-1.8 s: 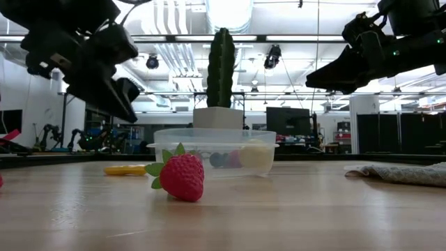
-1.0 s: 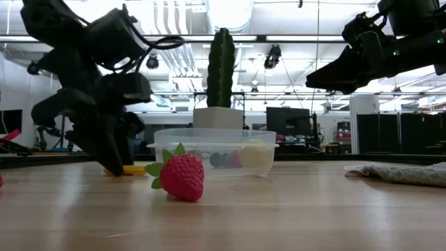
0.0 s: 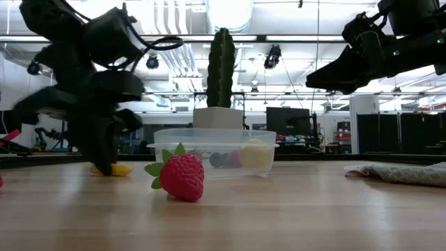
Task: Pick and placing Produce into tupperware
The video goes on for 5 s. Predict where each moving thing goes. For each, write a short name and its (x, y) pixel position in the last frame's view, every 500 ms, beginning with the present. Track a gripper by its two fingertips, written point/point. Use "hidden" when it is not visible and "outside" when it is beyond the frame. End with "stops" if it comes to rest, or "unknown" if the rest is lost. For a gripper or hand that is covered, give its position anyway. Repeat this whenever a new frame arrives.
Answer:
yellow toy vegetable: (111, 170) (143, 129) (179, 123) (199, 141) (201, 144) (203, 143) (202, 161) stops
robot's left gripper: (116, 161)/(116, 161) (141, 113)/(141, 113) (183, 117)/(183, 117) (196, 134)/(196, 134) (196, 131)/(196, 131) (198, 130)/(196, 131) (201, 129)/(196, 130) (180, 57)/(174, 55) (115, 2)/outside (41, 47)/(22, 41) outside

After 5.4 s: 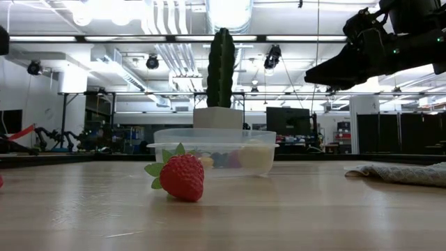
red toy strawberry: (0, 180) (0, 180) (0, 180) (0, 180) (1, 173) (8, 173) stops

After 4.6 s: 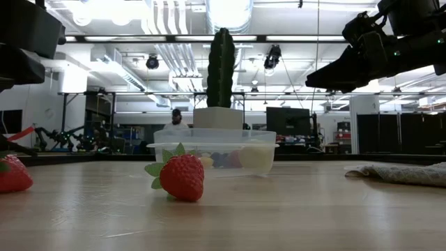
red toy strawberry: (9, 174) (9, 174) (9, 172) (44, 135) (130, 87) (180, 106) (195, 132) (194, 144) (194, 152) (194, 159) (194, 159)
robot's left gripper: outside outside outside (10, 133)/(10, 133) (113, 73)/(113, 73) (172, 96)/(172, 96) (176, 126)/(176, 126) (180, 126)/(179, 127) (188, 67)/(183, 66) outside (98, 56)/(93, 53)

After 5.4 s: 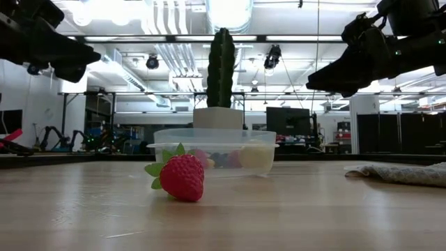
red toy strawberry: (178, 175) (178, 175) (178, 175) (178, 175) (178, 175) (178, 175) (178, 175) (178, 175) (178, 175) (180, 175) (174, 126)
robot's left gripper: (96, 58)/(90, 54) (98, 61)/(93, 58) (100, 63)/(95, 59) (103, 65)/(98, 62) (102, 47)/(97, 45) (101, 46)/(96, 44) (99, 49)/(94, 47) stops
robot's right gripper: (307, 81)/(306, 87) outside outside (214, 17)/(231, 48) (151, 54)/(205, 90) (135, 127)/(202, 143) (152, 168)/(212, 169) (143, 192)/(202, 190) (154, 196)/(201, 193) (172, 197)/(195, 195) (171, 165)/(193, 165)

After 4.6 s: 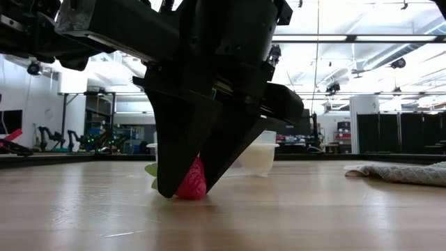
red toy strawberry: (180, 175) (173, 114) (204, 85) (213, 109) (221, 133) (229, 158) stops
robot's left gripper: (100, 50)/(94, 48) (100, 50)/(94, 48) (100, 50)/(94, 48) (100, 51)/(94, 49) (100, 51)/(95, 50) (100, 52)/(95, 50) outside outside outside (106, 13)/(103, 11) (87, 5)/(82, 0)
robot's right gripper: (172, 197)/(195, 195) (164, 132)/(185, 134) (200, 92)/(211, 92) (219, 129)/(227, 127) (225, 153)/(233, 149) (210, 149)/(229, 141) (139, 19)/(158, 18) outside outside (312, 1)/(308, 7) outside/(324, 5)

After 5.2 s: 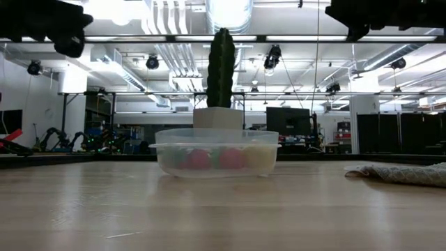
robot's left gripper: (89, 20)/(81, 15) (103, 35)/(98, 32) (110, 66)/(106, 64) (108, 67)/(108, 67) (108, 68)/(108, 68) (108, 68)/(108, 68) (107, 67)/(107, 67) (107, 68)/(107, 68) (108, 72)/(108, 72) stops
robot's right gripper: (330, 2)/(325, 9) (325, 9)/(321, 16) (324, 14)/(319, 20) (324, 15)/(320, 21) (334, 17)/(332, 19) (346, 27)/(346, 28) (347, 33)/(347, 33) (346, 33)/(346, 33) (350, 29)/(350, 29) (362, 43)/(362, 43) (360, 47)/(360, 47)

